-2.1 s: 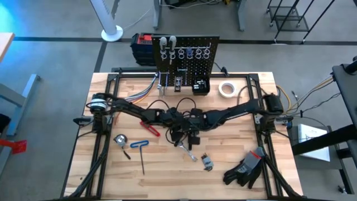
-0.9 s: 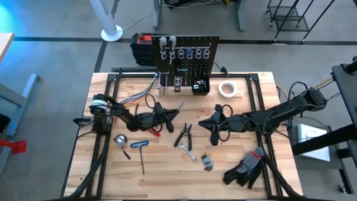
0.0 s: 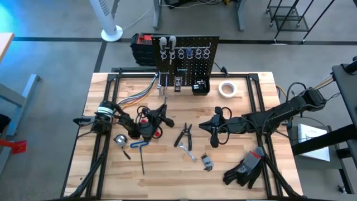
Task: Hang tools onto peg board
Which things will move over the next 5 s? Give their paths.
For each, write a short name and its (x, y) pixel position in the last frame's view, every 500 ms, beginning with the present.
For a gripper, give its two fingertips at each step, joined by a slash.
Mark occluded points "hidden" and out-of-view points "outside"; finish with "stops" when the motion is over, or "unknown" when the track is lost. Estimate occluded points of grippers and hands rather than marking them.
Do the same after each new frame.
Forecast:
small silver wrench: (166, 100) (165, 98) (164, 96) (165, 94) (166, 92) (168, 86) stops
robot's left gripper: (166, 105)/(166, 105) (166, 103)/(167, 104) (164, 100)/(164, 100) (164, 99)/(164, 99) (165, 99)/(169, 100) (164, 103)/(170, 106) (168, 131)/(169, 137) (178, 143)/(179, 149) (185, 144)/(185, 151) (185, 142)/(185, 148) (185, 141)/(185, 147)
robot's right gripper: (199, 126)/(199, 125) (199, 126)/(199, 126) (199, 127)/(200, 126) (199, 127)/(200, 126) (199, 127)/(200, 126) (199, 126)/(199, 126) (187, 148)/(187, 144) (194, 160)/(195, 155) (199, 165)/(201, 162) (202, 165)/(203, 161) (203, 157)/(204, 154)

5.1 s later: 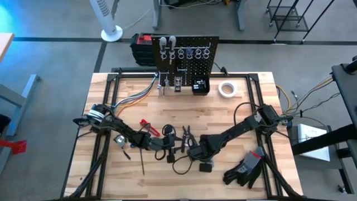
silver adjustable wrench: hidden hidden hidden (194, 149) (192, 150) (190, 150) hidden (186, 148) (185, 147) (186, 147) hidden
robot's left gripper: (185, 141)/(185, 147) (184, 141)/(185, 147) (190, 144)/(190, 151) (190, 138)/(190, 145) (190, 144)/(190, 144) (189, 144)/(189, 144) (182, 144)/(182, 144) (181, 142)/(181, 142) (179, 141)/(179, 141) (177, 140)/(177, 140) (181, 136)/(181, 136)
robot's right gripper: (203, 154)/(203, 152) (204, 146)/(204, 146) (205, 139)/(205, 139) (204, 142)/(204, 142) (203, 142)/(203, 142) (202, 139)/(202, 139) (194, 156)/(194, 153) (194, 161)/(196, 155) (197, 157)/(197, 155) (202, 146)/(202, 146) (203, 152)/(203, 152)

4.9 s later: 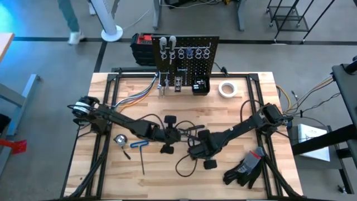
robot's left gripper: (180, 133)/(180, 133) (183, 138)/(182, 144) (183, 139)/(182, 145) (182, 142)/(180, 148) (183, 143)/(182, 148) (183, 143)/(182, 149) (183, 143)/(182, 149) (184, 143)/(182, 148) (185, 146)/(183, 151) (184, 145)/(182, 151) (183, 149)/(183, 150)
robot's right gripper: (204, 151)/(204, 151) (198, 152)/(198, 152) (196, 148)/(196, 147) (199, 152)/(199, 150) (203, 153)/(203, 150) (199, 153)/(199, 149) (199, 151)/(199, 148) (200, 149)/(200, 149) (198, 151)/(198, 151) (195, 154)/(195, 154) (192, 157)/(192, 157)

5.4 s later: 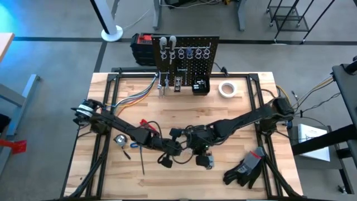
silver adjustable wrench: (185, 149) (176, 125) (167, 101) (165, 97) (164, 94) (164, 92) (166, 87) stops
red utility knife: (150, 128) (150, 128) (150, 128) (150, 128) (150, 128) (150, 128) (150, 128) (150, 128) hidden hidden (138, 131)
robot's left gripper: (184, 148)/(184, 148) (181, 124)/(181, 124) (172, 105)/(172, 105) (167, 101)/(167, 101) (167, 100)/(167, 100) (167, 101)/(168, 102) (166, 108)/(170, 112) (161, 130)/(162, 135) (148, 135)/(149, 140) (139, 138)/(140, 143) (138, 139)/(138, 140)
robot's right gripper: (193, 155)/(193, 154) (205, 135)/(205, 132) (208, 133)/(208, 132) (206, 135)/(206, 133) (206, 135)/(206, 133) (206, 135)/(206, 133) (203, 136)/(203, 133) (191, 137)/(193, 131) stops

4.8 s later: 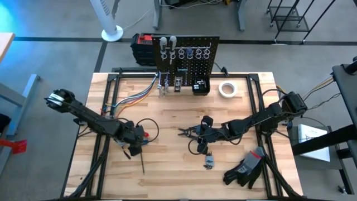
blue T-handle hex key: (141, 153) (150, 147) (168, 144) (169, 145) (170, 145) (170, 145) (165, 147) stops
robot's left gripper: (137, 139)/(138, 143) (146, 137)/(146, 138) (162, 128)/(162, 128) (167, 144)/(167, 144) (165, 146)/(165, 146) (164, 141)/(164, 141) (166, 140)/(166, 140) (167, 138)/(167, 138) stops
robot's right gripper: (191, 137)/(192, 132) (191, 136)/(192, 133) (188, 137)/(188, 135) (186, 146)/(188, 142) (176, 141)/(178, 138) (175, 136)/(177, 133) (171, 145)/(173, 142) (172, 146)/(172, 145) (172, 146)/(172, 145) (172, 146)/(172, 145) (174, 143)/(174, 143)

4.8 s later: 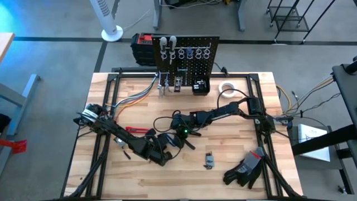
blue T-handle hex key: (163, 147) (165, 145) (167, 144) (169, 143) (170, 143) (170, 144) (181, 133) (199, 105) (212, 72) (214, 66) (212, 73)
robot's left gripper: (169, 137)/(169, 137) (169, 138)/(169, 138) (170, 139)/(170, 139) (172, 138)/(172, 138) (174, 139)/(174, 139) (175, 139)/(175, 139) (173, 139)/(173, 139) (167, 138)/(167, 138) (167, 138)/(167, 138) (168, 137)/(168, 137) (179, 122)/(180, 123)
robot's right gripper: (172, 146)/(173, 145) (174, 140)/(174, 140) (180, 139)/(180, 139) (186, 135)/(186, 134) (183, 142)/(183, 137) (179, 143)/(179, 140) (185, 140)/(185, 139) (209, 104)/(209, 104) (222, 71)/(223, 70) (224, 67)/(224, 67) (219, 88)/(219, 87)

